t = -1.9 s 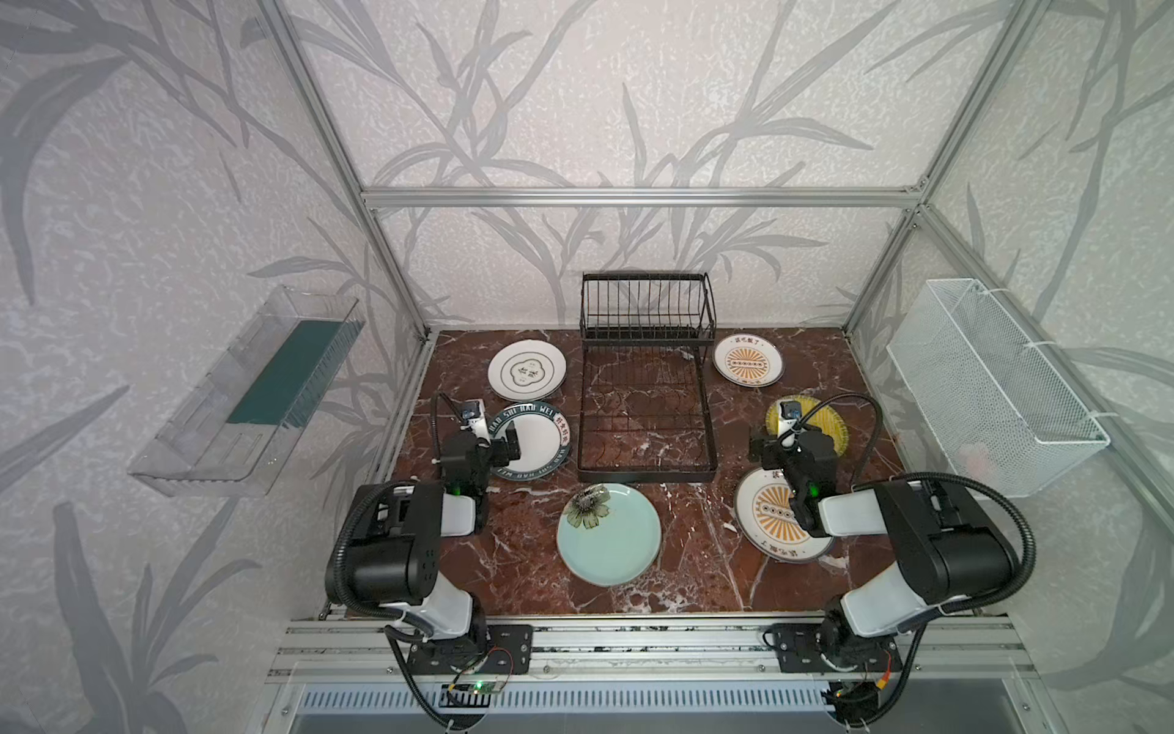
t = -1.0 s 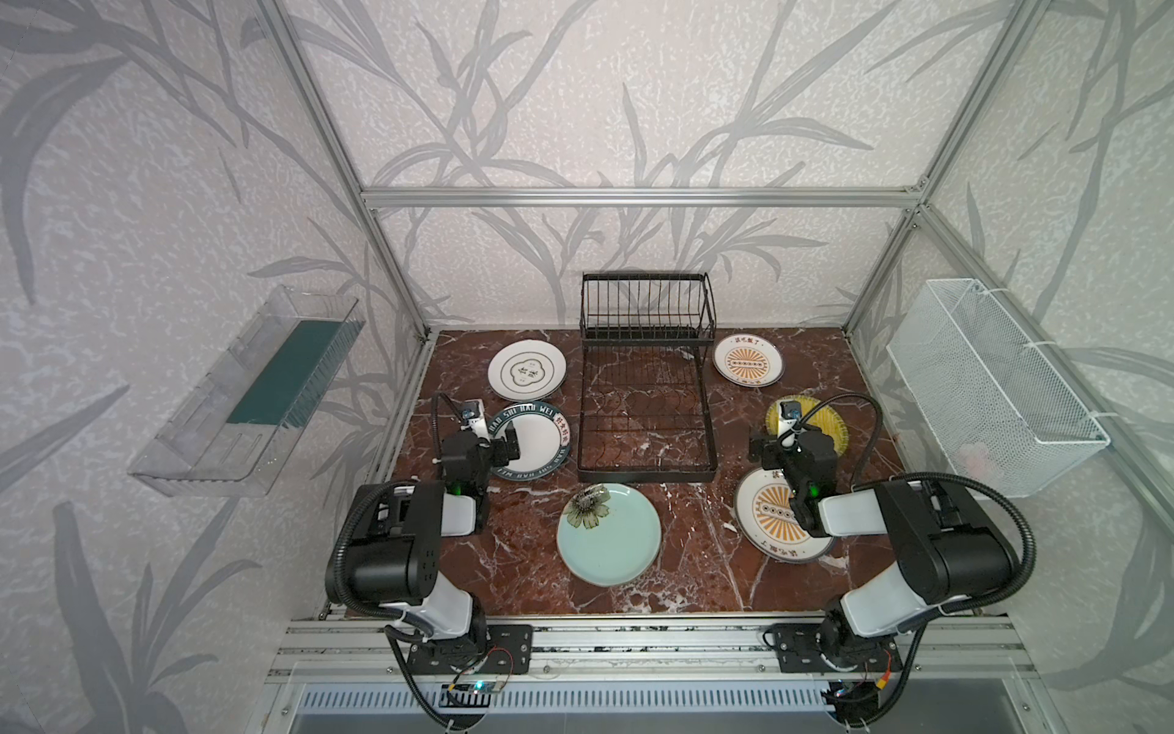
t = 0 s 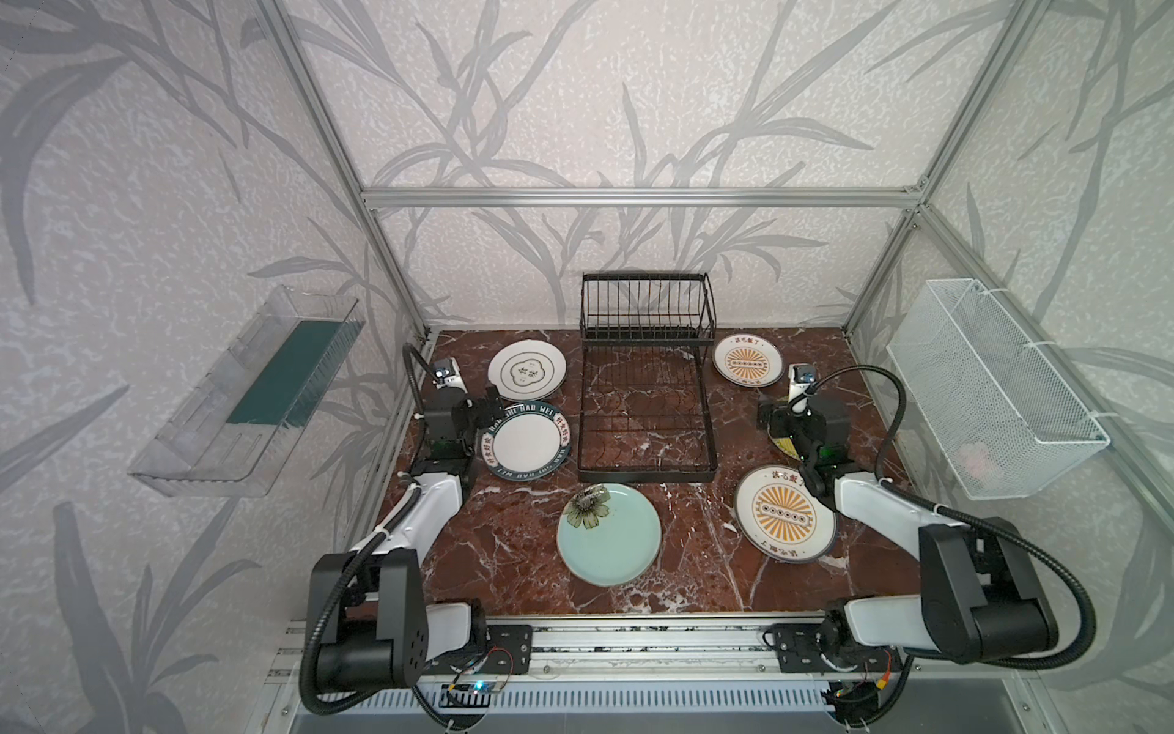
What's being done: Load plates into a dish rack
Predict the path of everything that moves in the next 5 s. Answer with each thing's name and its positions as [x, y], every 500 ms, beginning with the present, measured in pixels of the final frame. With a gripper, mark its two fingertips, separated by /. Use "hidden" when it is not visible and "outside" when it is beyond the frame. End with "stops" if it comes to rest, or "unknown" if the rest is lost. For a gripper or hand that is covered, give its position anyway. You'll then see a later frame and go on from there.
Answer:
robot's left gripper: [444, 395]/[489, 383] [456, 400]/[496, 383] [469, 405]/[507, 388] [485, 415]/[521, 399] [484, 413]/[518, 397] [485, 418]/[519, 401] [477, 421]/[512, 403] [479, 421]/[514, 403] [486, 421]/[520, 404] stops
robot's right gripper: [762, 394]/[809, 392] [780, 363]/[825, 368] [789, 402]/[827, 416] [769, 389]/[797, 404] [768, 376]/[791, 389] [768, 362]/[788, 375] [766, 367]/[782, 379] [767, 368]/[778, 378] stops

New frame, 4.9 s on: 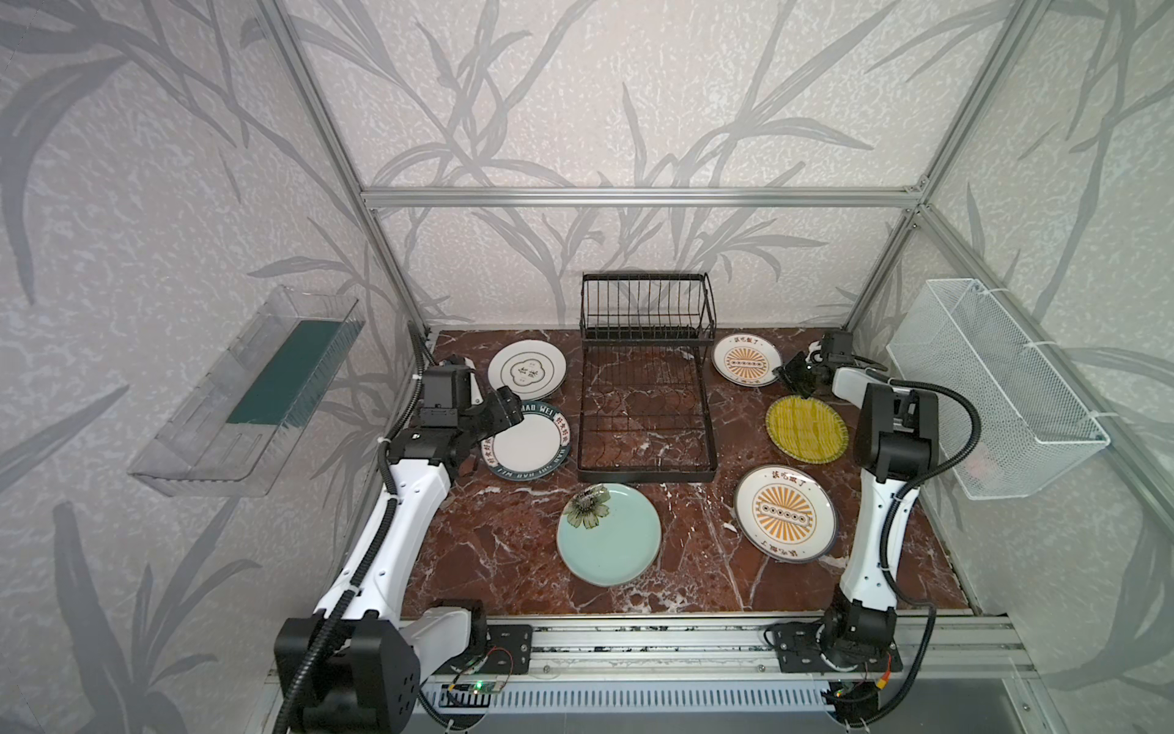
small orange sunburst plate: [747, 360] [743, 358] [744, 362] [748, 364] [750, 371] [752, 382] [756, 392] [748, 403] [699, 429] [667, 426] [659, 417]
robot's left gripper: [487, 415]/[520, 400] [487, 417]/[520, 402] [490, 416]/[522, 401] [491, 414]/[523, 400] [494, 413]/[525, 400] [500, 414]/[531, 401] [516, 405]/[547, 394] [544, 400]/[573, 391] [594, 410]/[619, 403] [610, 413]/[630, 407] [618, 414]/[633, 409]
robot's right gripper: [772, 370]/[775, 374] [770, 369]/[771, 371] [773, 371]/[774, 372] [776, 376]/[777, 378] [776, 384]/[777, 386] [782, 395]/[782, 397] [784, 413]/[785, 414] [782, 422]/[783, 423] [728, 442]/[729, 443] [698, 427]/[699, 428] [694, 422]/[695, 423]

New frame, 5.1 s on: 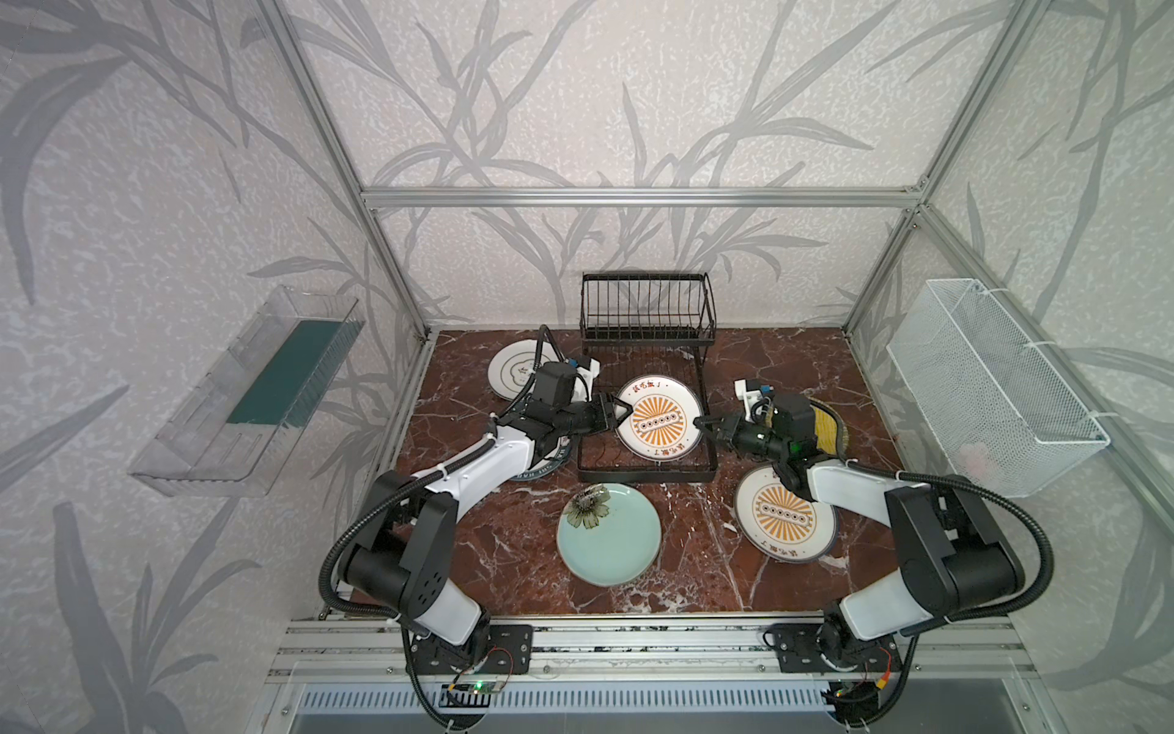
small orange sunburst plate: [658, 417] [658, 417] [662, 413] [663, 406] [663, 399] [664, 393] [671, 390] [679, 387] [683, 342] [688, 297] [691, 272]
robot's left gripper: [620, 414]/[632, 410] [626, 412]/[628, 411] [631, 409]/[631, 409] [633, 396]/[633, 396] [631, 395]/[631, 395] [622, 400]/[629, 396] [614, 396]/[628, 392] [597, 394]/[615, 392] [580, 397]/[600, 396] stops
robot's right gripper: [694, 422]/[695, 423] [693, 422]/[694, 423] [686, 411]/[691, 418] [679, 412]/[680, 413] [678, 410]/[679, 411] [678, 408]/[679, 410] [686, 409]/[687, 410] [694, 403]/[696, 403] [710, 346]/[713, 346] [711, 305]/[714, 306] [700, 283]/[704, 284]

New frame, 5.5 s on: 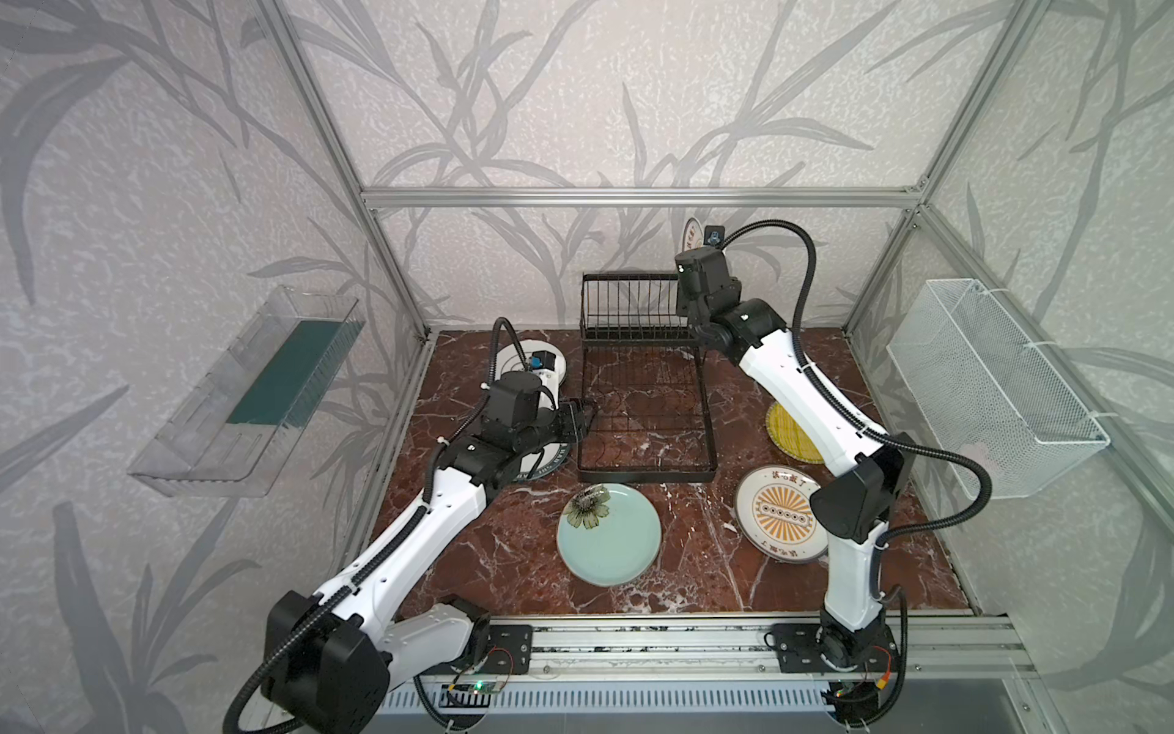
small orange sunburst plate: [693, 262] [698, 273] [700, 281] [701, 287] stops
robot's right gripper: [706, 281]/[710, 281] [709, 284]/[713, 284] [704, 295]/[708, 295] [706, 294]/[710, 294] [706, 298]/[709, 298] [703, 300]/[709, 301] [697, 295]/[710, 295] [708, 285]/[721, 286] [716, 281]/[730, 282] [714, 273]/[742, 275] [777, 288]/[805, 292]

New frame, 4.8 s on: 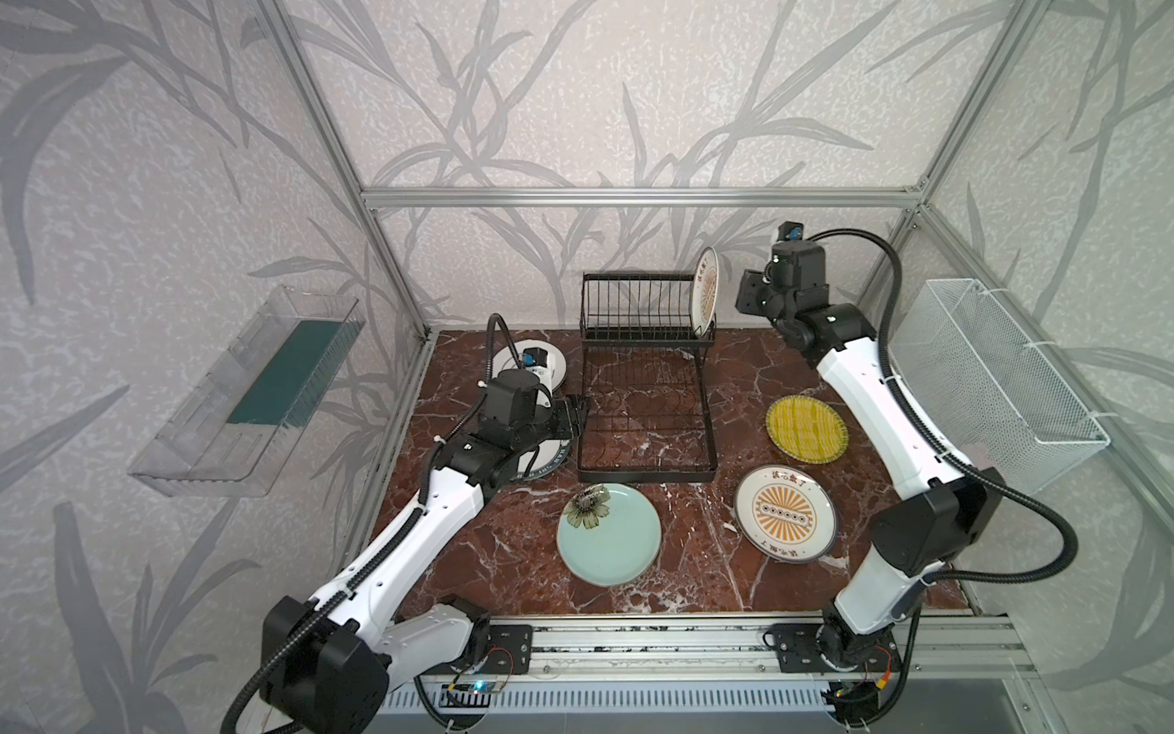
yellow woven plate: [807, 429] [807, 429] [807, 429] [807, 429] [807, 429] [802, 428] [784, 418] [767, 409] [758, 405] stops
robot's right gripper: [745, 280]/[773, 284] [815, 335]/[843, 340] [815, 424]/[836, 431] [823, 442]/[844, 451] [830, 449]/[851, 459] [822, 443]/[841, 454] [810, 443]/[828, 453] [785, 426]/[803, 434] [777, 417]/[794, 426] [779, 415]/[791, 426] [777, 414]/[783, 422]

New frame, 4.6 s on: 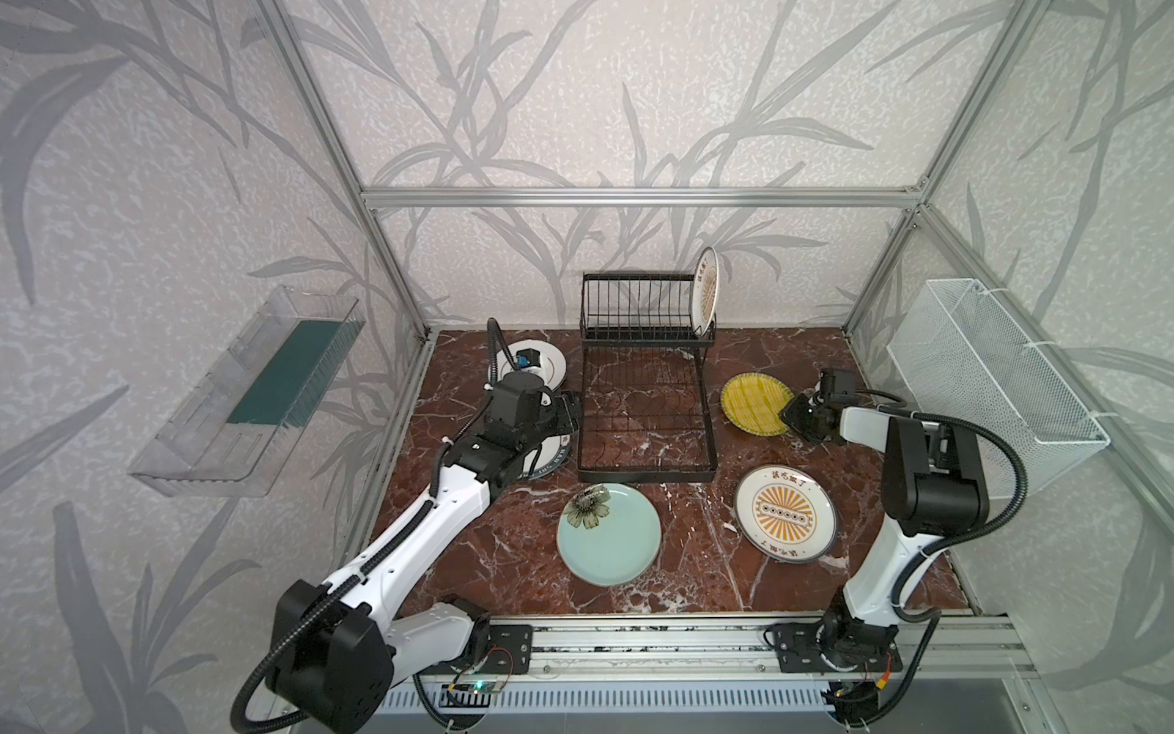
yellow woven plate: [758, 404] [754, 402] [750, 400] [759, 400] [770, 393] [756, 398] [737, 404] [696, 405] [661, 406] [656, 408] [651, 409]
robot's left gripper: [555, 400]/[581, 396] [556, 400]/[581, 396] [558, 402]/[583, 397] [562, 403]/[587, 398] [567, 405]/[591, 400] [578, 404]/[601, 400] [598, 403]/[618, 398] [607, 407]/[626, 402] [612, 407]/[629, 402] stops
robot's right gripper: [778, 414]/[788, 424] [777, 415]/[782, 421] [779, 413]/[781, 417] [789, 408]/[791, 411] [801, 399]/[803, 401] [801, 398]/[803, 400] [770, 401]/[772, 403] [717, 403]/[719, 404] [695, 400]/[696, 401] stops

